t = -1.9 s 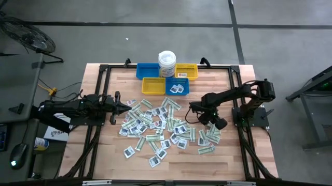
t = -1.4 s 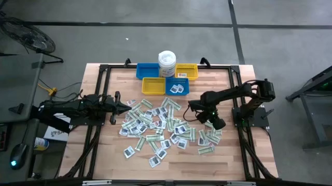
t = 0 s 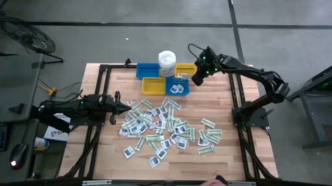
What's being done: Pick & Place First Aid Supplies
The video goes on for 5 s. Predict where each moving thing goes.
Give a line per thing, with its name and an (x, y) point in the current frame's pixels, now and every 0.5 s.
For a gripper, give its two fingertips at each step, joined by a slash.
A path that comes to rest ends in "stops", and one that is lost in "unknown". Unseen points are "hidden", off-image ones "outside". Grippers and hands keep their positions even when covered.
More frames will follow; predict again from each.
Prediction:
green-striped wrapped bandage: (187, 77) (171, 79) (156, 83) (156, 89) stops
robot's right gripper: (193, 76)/(193, 76) (177, 73)/(177, 73) (162, 83)/(162, 83) (162, 84)/(162, 84) (166, 86)/(168, 82) (191, 107)/(194, 105) (204, 129)/(206, 127) (204, 140)/(204, 136) (202, 140)/(201, 136) (200, 138)/(199, 133) (198, 137)/(197, 133)

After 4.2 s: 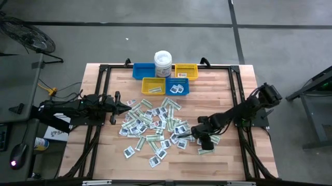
blue and white square packet: (202, 141) (201, 141) hidden hidden hidden hidden hidden hidden (178, 90) stops
robot's right gripper: (201, 140)/(200, 135) (199, 137)/(198, 133) (198, 136)/(197, 133) (197, 134)/(197, 134) (195, 120)/(195, 120) (190, 94)/(190, 94) (183, 88)/(183, 88) (179, 86)/(182, 85) (186, 95)/(190, 94) (197, 114)/(200, 112) (203, 119)/(207, 118)

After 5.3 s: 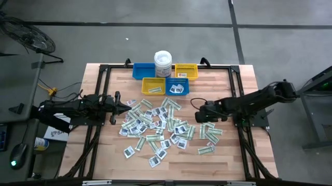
green-striped wrapped bandage: (208, 123) (208, 123) (208, 123) hidden hidden hidden hidden (186, 95) (183, 93) (171, 86) (162, 83)
robot's left gripper: (131, 109)/(131, 109) (131, 109)/(131, 109) (131, 109)/(131, 109) (131, 109)/(131, 109) (131, 109)/(131, 109) (131, 109)/(131, 109) (131, 103)/(131, 103) (130, 101)/(130, 101) (131, 98)/(131, 98) (144, 92)/(145, 96) (151, 85)/(153, 89)
robot's right gripper: (202, 121)/(206, 121) (211, 124)/(215, 124) (211, 124)/(215, 124) (210, 126)/(214, 125) (213, 124)/(213, 124) (212, 119)/(212, 119) (200, 109)/(200, 109) (191, 100)/(191, 100) (185, 95)/(185, 95) (176, 86)/(176, 86) (162, 85)/(162, 85)

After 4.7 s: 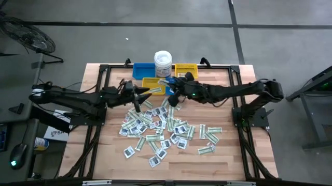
green-striped wrapped bandage: (164, 82) (160, 83) (157, 85) (153, 85) (147, 81) (150, 82) (153, 85) (155, 87) stops
robot's left gripper: (150, 88)/(152, 93) (152, 85)/(154, 89) (152, 87)/(153, 87) (151, 86)/(151, 86) (144, 80)/(144, 80) (149, 82)/(149, 82) (148, 81)/(151, 82) (139, 85)/(142, 87) (128, 94)/(131, 96) (122, 98)/(125, 100) (119, 101)/(122, 104)
robot's right gripper: (168, 84)/(168, 84) (159, 86)/(159, 86) (159, 86)/(159, 86) (160, 90)/(161, 88) (172, 85)/(177, 79) (177, 86)/(183, 81) (178, 87)/(184, 82) (182, 90)/(187, 85) (195, 87)/(200, 82) (202, 90)/(208, 85) (201, 93)/(206, 89)

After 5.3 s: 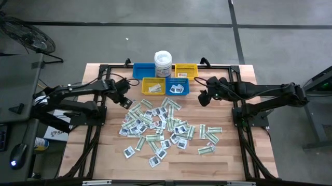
small red and white packet: (131, 102) hidden hidden hidden hidden (147, 92) (157, 83) (157, 76) stops
robot's left gripper: (123, 101)/(126, 103) (126, 101)/(130, 103) (125, 103)/(127, 104) (126, 101)/(126, 101) (138, 94)/(138, 94) (146, 92)/(146, 92) (154, 80)/(154, 80) (155, 75)/(155, 75) stops
robot's right gripper: (200, 91)/(205, 87) (200, 91)/(205, 86) (199, 91)/(204, 86) (198, 92)/(203, 87) (201, 91)/(205, 86) (200, 92)/(204, 87) (183, 85)/(186, 79) (168, 84)/(172, 78) (162, 81)/(166, 76) (159, 77)/(164, 72) (160, 76)/(162, 75)

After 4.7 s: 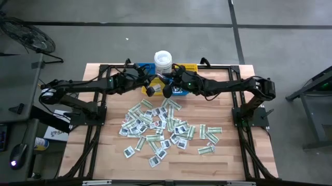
small red and white packet: (159, 76) (159, 75) (162, 72) (168, 74) hidden hidden hidden hidden (189, 74) stops
robot's left gripper: (156, 75)/(156, 75) (156, 75)/(156, 75) (156, 76)/(156, 76) (148, 72)/(151, 77) (144, 77)/(146, 80) (143, 77)/(145, 80) (144, 76)/(146, 79) (144, 77)/(146, 80) (144, 82)/(146, 85) (145, 85)/(147, 88) (146, 87)/(147, 90)
robot's right gripper: (160, 78)/(162, 75) (161, 75)/(161, 75) (162, 72)/(162, 72) (174, 72)/(174, 72) (189, 69)/(189, 69) (192, 66)/(192, 66) (191, 68)/(192, 68) (191, 66)/(195, 66) (200, 85)/(203, 83) (209, 112)/(213, 111) (210, 126)/(217, 124)

